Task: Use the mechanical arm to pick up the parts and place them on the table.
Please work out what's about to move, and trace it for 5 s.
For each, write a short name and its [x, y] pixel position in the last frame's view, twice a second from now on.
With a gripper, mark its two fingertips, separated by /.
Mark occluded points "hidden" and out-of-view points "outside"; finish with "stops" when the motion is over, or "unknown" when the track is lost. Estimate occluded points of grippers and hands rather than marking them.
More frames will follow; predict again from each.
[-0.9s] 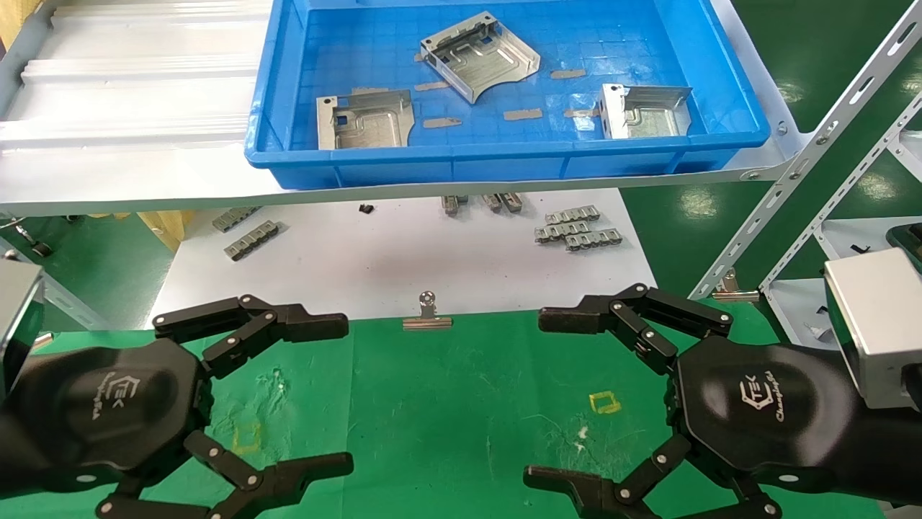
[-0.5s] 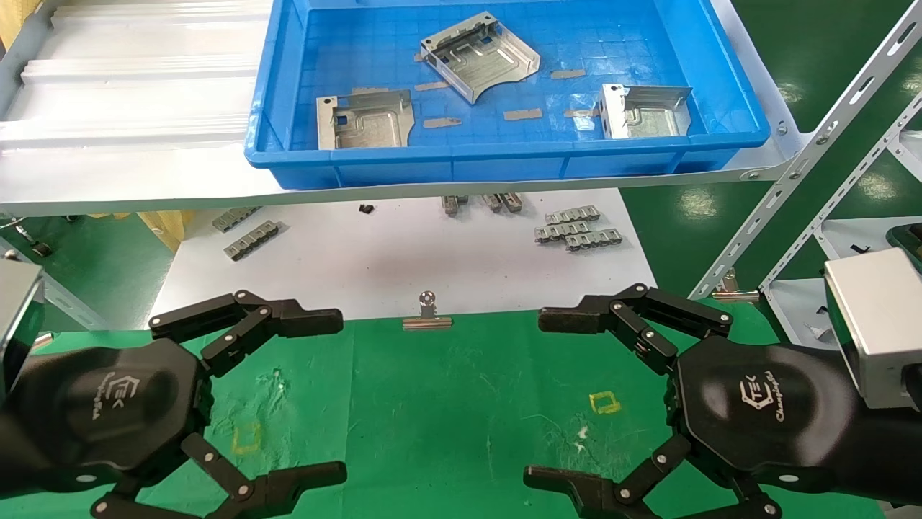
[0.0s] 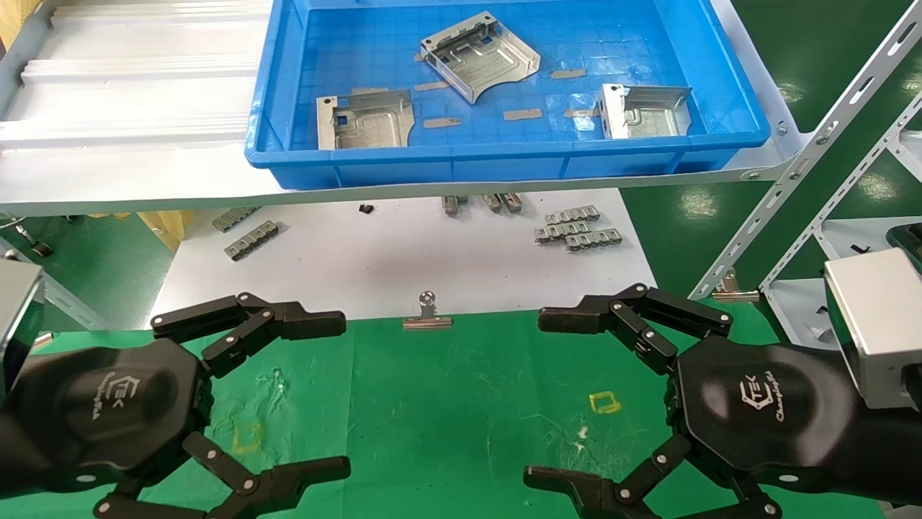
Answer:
stamped metal bracket: [480, 56] [480, 56] [480, 56] [480, 56] [480, 56] [477, 55] [474, 44] [471, 17] hidden hidden [521, 395]
left gripper: [344, 323]/[349, 466] [358, 341]/[363, 434] [366, 365]/[370, 401] [367, 376]/[368, 390] [367, 377]/[369, 390] [363, 356]/[367, 416] [356, 337]/[361, 444] [346, 324]/[349, 465] [341, 319]/[344, 473] stops
right gripper: [540, 320]/[524, 476] [533, 200]/[497, 325] [505, 41]/[441, 107] [475, 29]/[422, 87] [464, 44]/[420, 91] [448, 55]/[425, 77] [436, 51]/[429, 57] [435, 24]/[428, 30] outside outside [519, 456]/[516, 466]

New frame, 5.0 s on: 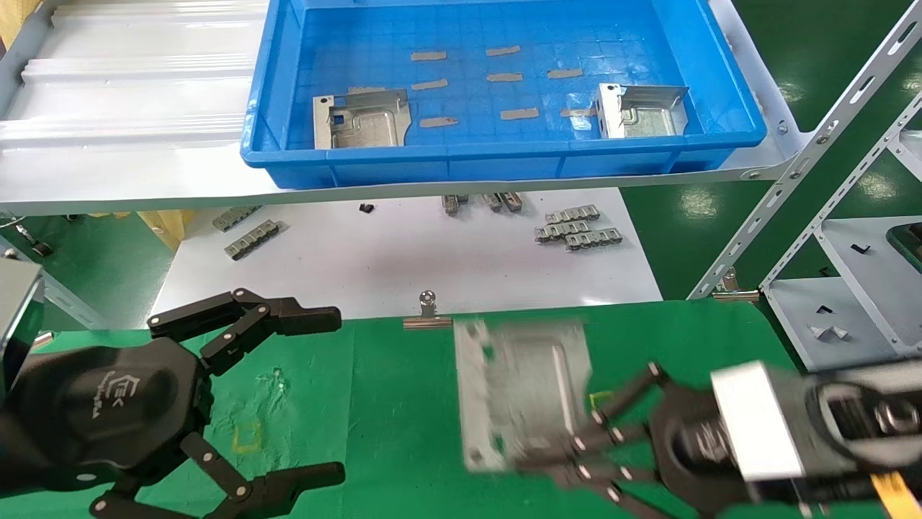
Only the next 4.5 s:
stamped metal bracket: [521, 395] [582, 430] [605, 388] [609, 393] [599, 384] stops
right gripper: [519, 456]/[516, 466] [575, 474]/[573, 482] [593, 427]/[593, 433] [599, 431]/[599, 437] [598, 405]/[597, 422] [596, 353]/[591, 407] [595, 321]/[585, 405] [586, 309]/[571, 402] [566, 307]/[550, 409] [552, 306]/[536, 421]

